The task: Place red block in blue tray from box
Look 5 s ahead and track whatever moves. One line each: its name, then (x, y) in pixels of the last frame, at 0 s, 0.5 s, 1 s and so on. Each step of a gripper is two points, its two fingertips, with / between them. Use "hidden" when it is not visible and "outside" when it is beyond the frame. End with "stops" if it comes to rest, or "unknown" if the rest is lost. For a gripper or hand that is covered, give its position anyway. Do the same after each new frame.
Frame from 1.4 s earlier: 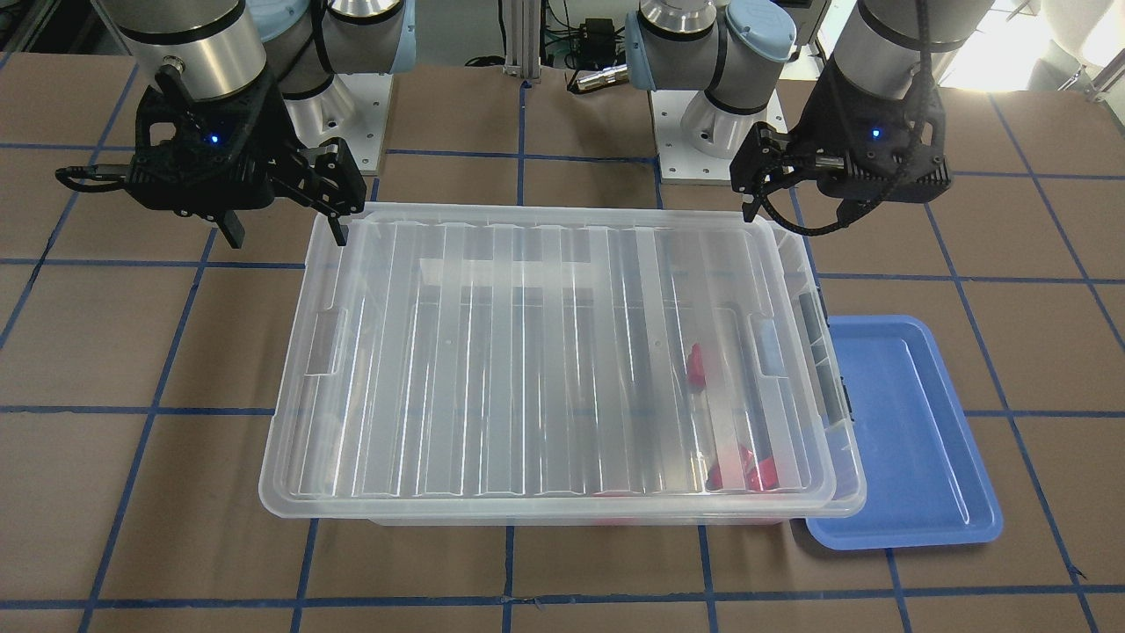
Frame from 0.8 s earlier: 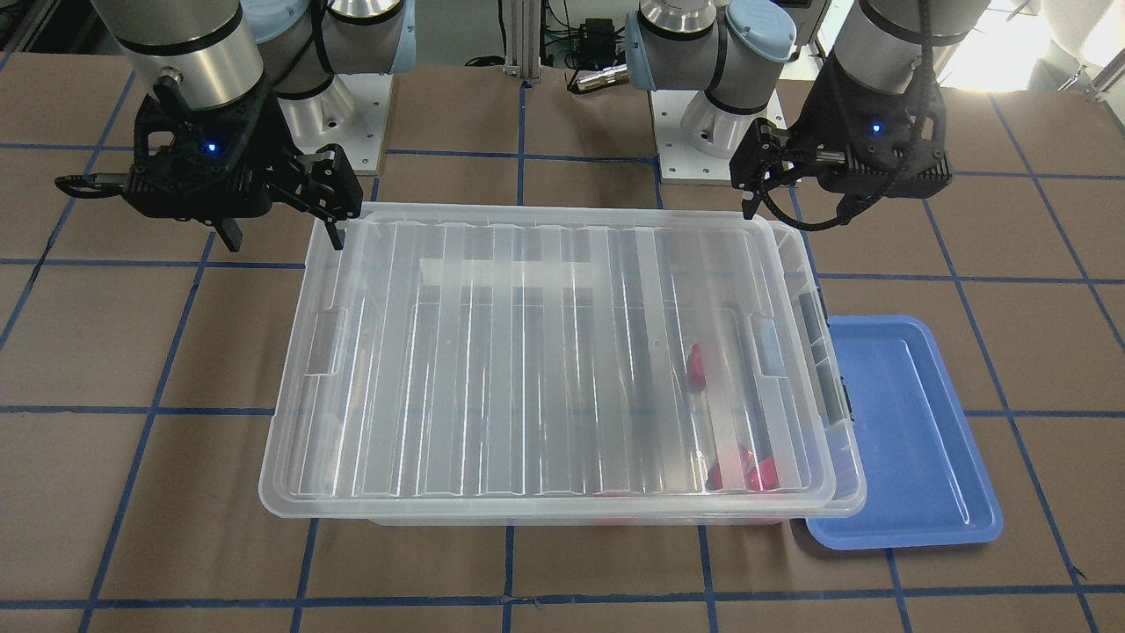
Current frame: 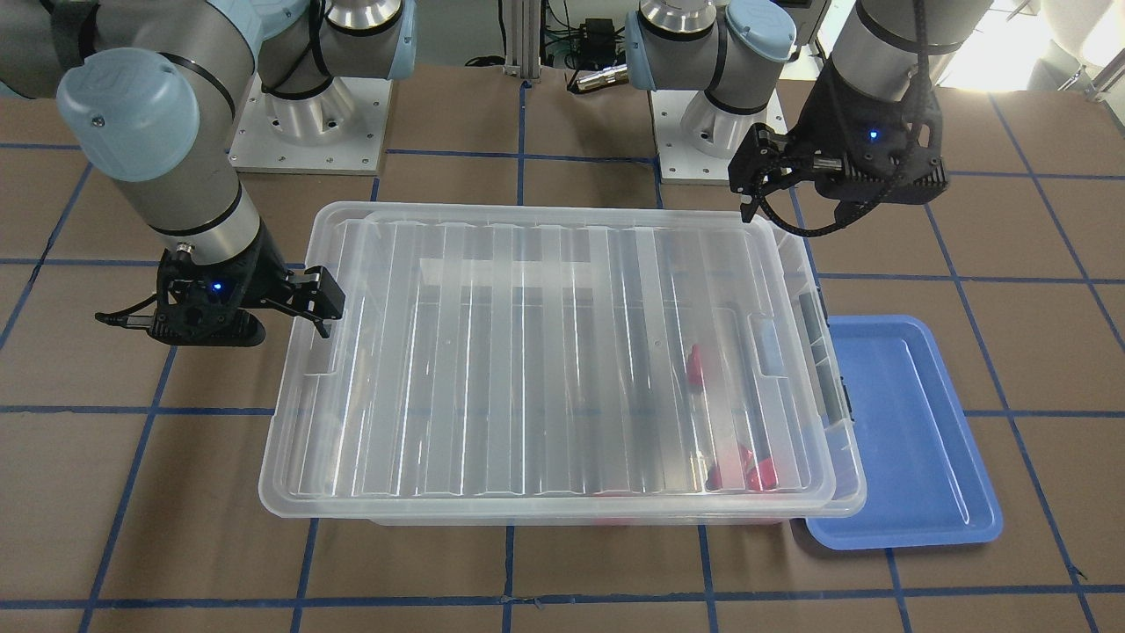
clear plastic box lid: (548, 352) (509, 352) (470, 352) (435, 352) (405, 352) (381, 352) stops
robot's left gripper: (833, 222)/(748, 217) (831, 226)/(746, 221) (831, 226)/(746, 222) (829, 230)/(744, 225) (827, 233)/(743, 229) (821, 261)/(739, 256) (783, 317)/(711, 313) (745, 326)/(680, 323) (736, 341)/(672, 338) (735, 357)/(674, 354) (740, 363)/(680, 361)
robot's right gripper: (324, 329)/(246, 328) (306, 336)/(229, 338) (246, 342)/(167, 343) (179, 342)/(97, 340) (144, 338)/(62, 335) (135, 336)/(52, 332) (105, 292)/(10, 290) (191, 234)/(92, 233) (297, 239)/(199, 238) (309, 241)/(212, 241) (310, 240)/(213, 240)

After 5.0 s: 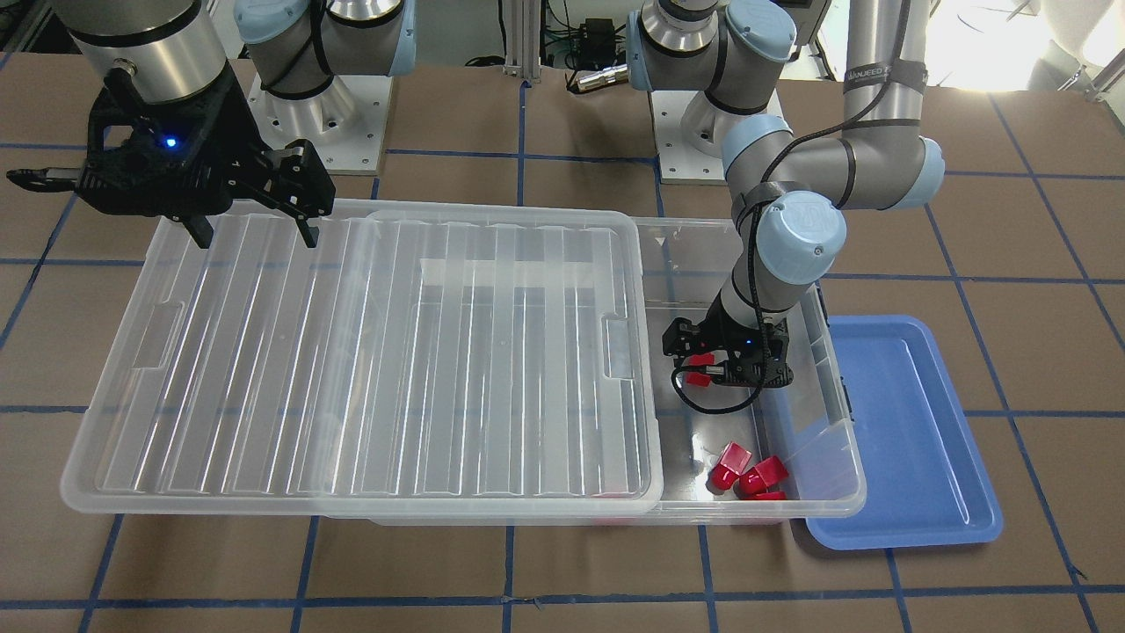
clear plastic box lid: (381, 352) (381, 352) (381, 352) (381, 352) (381, 352) (381, 352) (381, 352) (400, 352) (433, 352) (466, 352) (507, 352)
red block: (700, 364) (700, 366) (701, 368) (733, 364) (797, 353) (855, 354) (895, 390) (902, 409) (885, 414) (868, 418) (868, 418)
robot's left gripper: (740, 364)/(680, 362) (734, 372)/(677, 371) (719, 374)/(678, 374) (713, 375)/(691, 374) (751, 352)/(725, 352) (887, 348)/(859, 348) (933, 391)/(909, 388) (899, 415)/(877, 412) (911, 415)/(873, 412) (959, 378)/(895, 374) (916, 329)/(837, 328)
robot's right gripper: (310, 240)/(213, 240) (310, 240)/(213, 240) (310, 241)/(213, 241) (310, 241)/(214, 241) (308, 242)/(211, 242) (177, 257)/(74, 261) (57, 277)/outside (103, 309)/(23, 313) (140, 318)/(61, 323) (209, 325)/(131, 330) (268, 323)/(191, 329)

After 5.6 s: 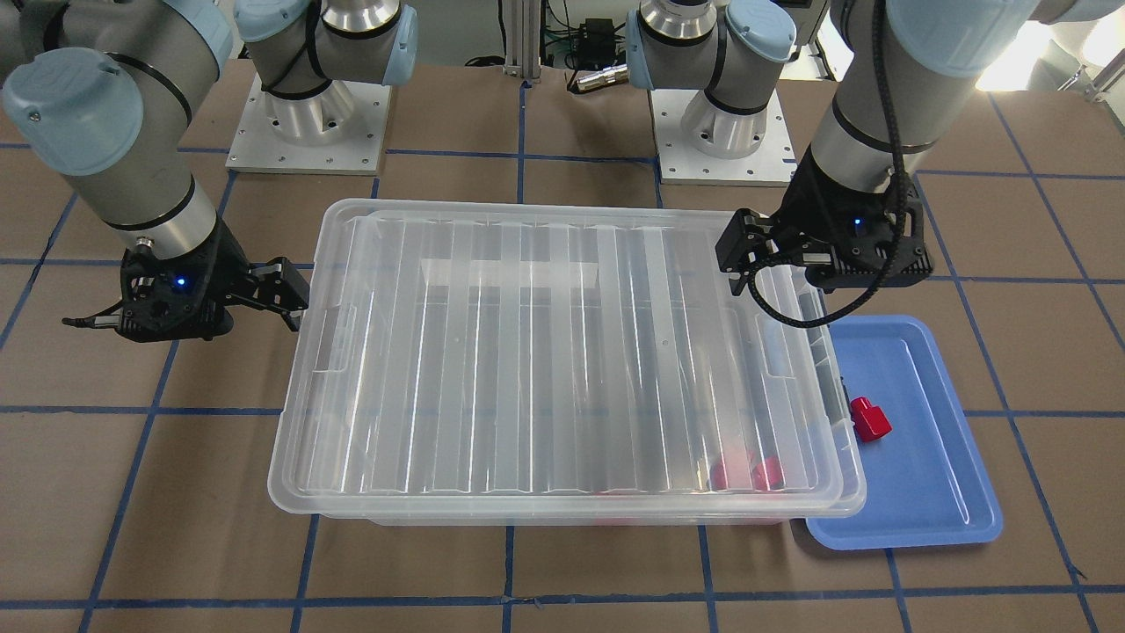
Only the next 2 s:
robot's right gripper: (292, 324)/(213, 332) (248, 296)/(153, 303) (294, 241)/(197, 241) (316, 234)/(221, 235) (316, 233)/(221, 235)

